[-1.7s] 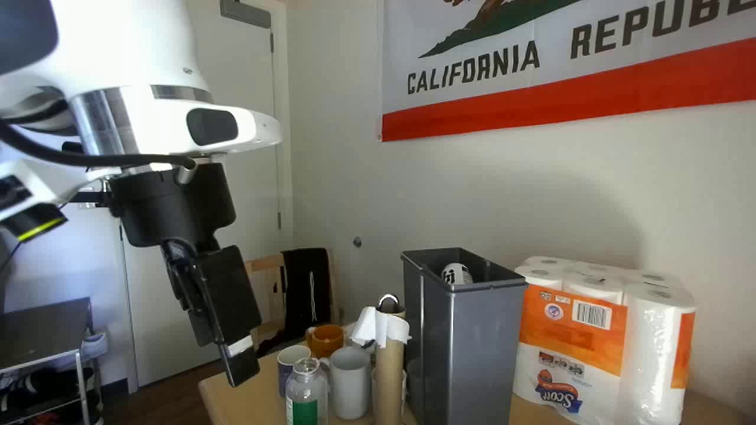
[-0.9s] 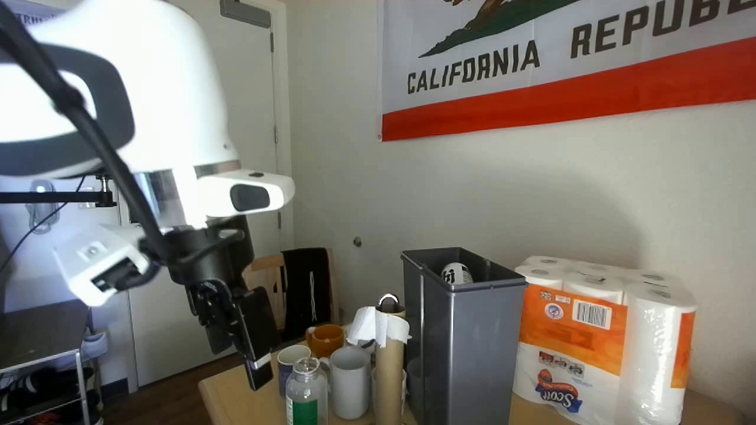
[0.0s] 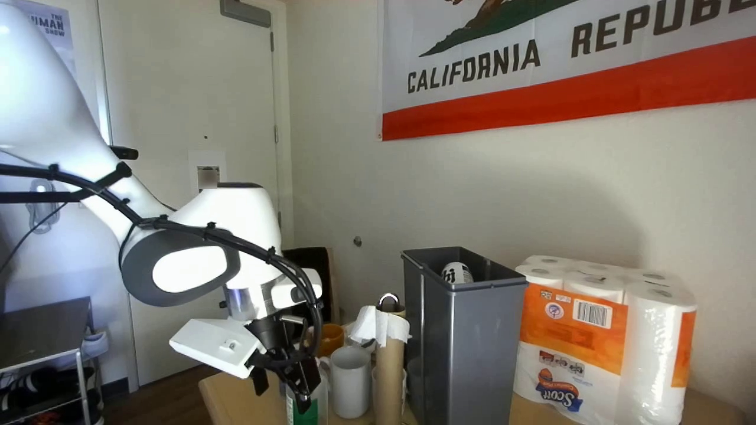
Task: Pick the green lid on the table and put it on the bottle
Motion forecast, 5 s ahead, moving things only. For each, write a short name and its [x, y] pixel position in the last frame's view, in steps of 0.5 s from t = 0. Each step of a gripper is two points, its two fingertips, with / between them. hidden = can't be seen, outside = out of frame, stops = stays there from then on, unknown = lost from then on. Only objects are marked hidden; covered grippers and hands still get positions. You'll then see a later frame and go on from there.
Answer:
gripper: [306, 407]/[266, 391] outside/[249, 417] outside outside outside outside outside outside outside [273, 420]/[248, 410] [312, 337]/[288, 333]

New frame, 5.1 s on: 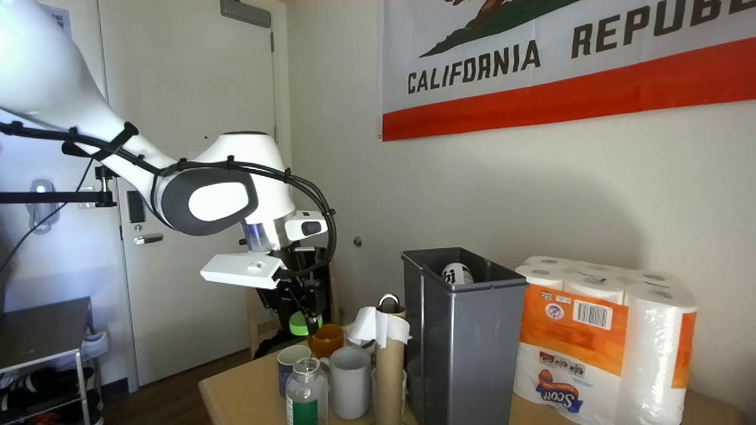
green lid: [305, 323] [298, 336] [299, 348] [305, 359] [307, 364] [307, 367] [307, 368] [307, 368] [306, 367] [299, 370] [297, 372]
gripper: [315, 330]/[290, 326] [308, 339]/[284, 334] [308, 358]/[284, 353] [317, 369]/[293, 364] [320, 370]/[295, 365] [319, 374]/[289, 368] [322, 374]/[285, 366] [322, 372]/[290, 364] [318, 373]/[294, 366] [310, 376]/[285, 368] [309, 378]/[284, 371]

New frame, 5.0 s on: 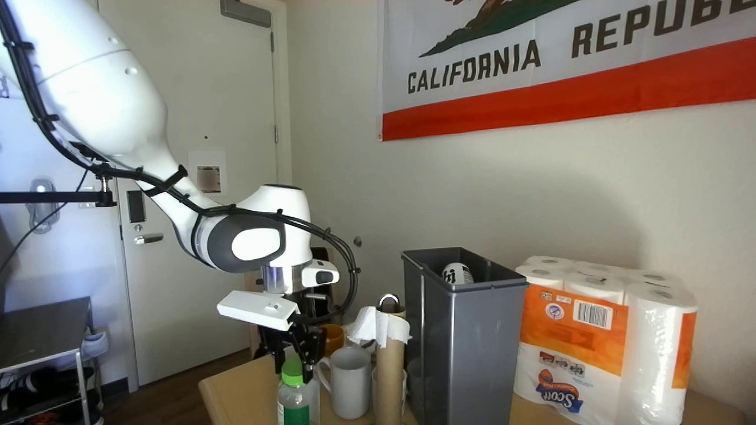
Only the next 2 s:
gripper: [309, 378]/[284, 371] [312, 378]/[281, 371] [314, 380]/[277, 371] [307, 377]/[271, 363] [298, 331]/[261, 320]

